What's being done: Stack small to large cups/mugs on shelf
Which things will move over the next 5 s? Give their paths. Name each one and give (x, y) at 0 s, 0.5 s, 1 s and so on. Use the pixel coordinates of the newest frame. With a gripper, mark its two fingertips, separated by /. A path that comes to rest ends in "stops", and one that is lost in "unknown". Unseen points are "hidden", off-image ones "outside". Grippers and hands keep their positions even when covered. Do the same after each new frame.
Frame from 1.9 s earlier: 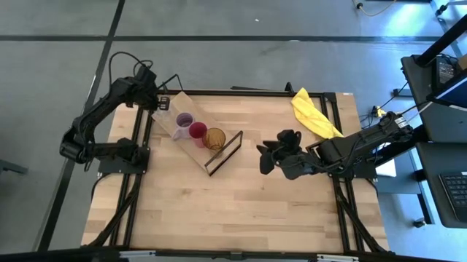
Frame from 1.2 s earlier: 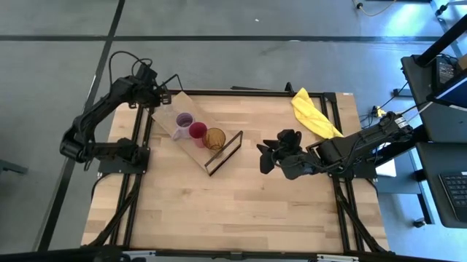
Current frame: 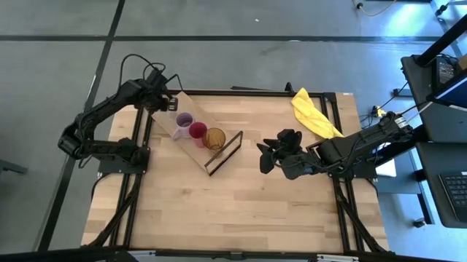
robot's left gripper: (163, 108)/(166, 108) (156, 103)/(160, 103) (149, 105)/(152, 105) (161, 114)/(161, 114) (173, 121)/(173, 121) (173, 124)/(173, 124) (173, 122)/(173, 122) (166, 123)/(166, 123) (166, 124)/(166, 124) (168, 120)/(168, 120) (163, 117)/(163, 117)
robot's right gripper: (257, 144)/(263, 140) (256, 144)/(262, 140) (235, 120)/(235, 120) (235, 106)/(235, 106) (235, 107)/(236, 107) (236, 108)/(236, 108) stops

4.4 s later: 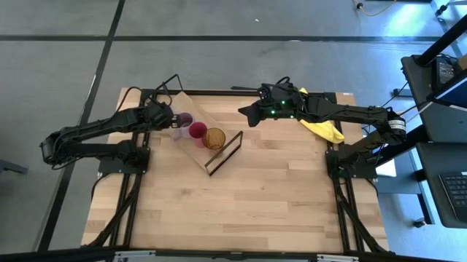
robot's left gripper: (169, 121)/(169, 121) (164, 118)/(164, 118) (163, 117)/(163, 117) (183, 103)/(183, 103) (148, 113)/(148, 113) (154, 117)/(154, 117) (163, 122)/(163, 123) (173, 139)/(173, 140) (184, 146)/(184, 147) (182, 151)/(182, 152) (182, 152)/(182, 152)
robot's right gripper: (238, 110)/(238, 110) (239, 110)/(239, 110) (239, 110)/(239, 110) (236, 91)/(235, 90) (281, 105)/(277, 104) (300, 116)/(299, 113) (314, 131)/(313, 128) (321, 140)/(319, 137) (309, 151)/(308, 148) (303, 159)/(301, 156) (296, 163)/(295, 161)

